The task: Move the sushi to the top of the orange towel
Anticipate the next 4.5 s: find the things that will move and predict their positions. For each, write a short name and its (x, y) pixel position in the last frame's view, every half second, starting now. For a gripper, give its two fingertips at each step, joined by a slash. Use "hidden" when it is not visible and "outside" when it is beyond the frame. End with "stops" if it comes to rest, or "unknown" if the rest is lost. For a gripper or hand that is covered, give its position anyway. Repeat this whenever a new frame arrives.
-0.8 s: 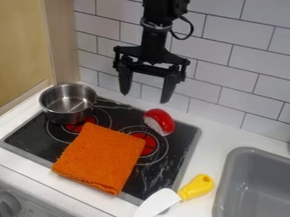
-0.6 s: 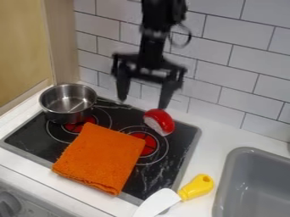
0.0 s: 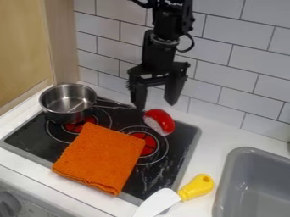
red and white sushi: (159, 122) (159, 122) (159, 122) (162, 121) (156, 122) (133, 120) (114, 125) (103, 140) (98, 144) (97, 145)
orange towel: (100, 158) (100, 158) (100, 158) (100, 158) (100, 158) (100, 158) (99, 158) (99, 159) (97, 162) (96, 164)
black robot gripper: (140, 110)/(171, 105) (149, 112)/(178, 107) (151, 128)/(178, 122) (156, 136)/(176, 129) (151, 136)/(171, 127) (126, 135)/(148, 126) (107, 140)/(130, 132) (97, 157)/(119, 148) (82, 149)/(115, 141) (115, 118)/(154, 121)

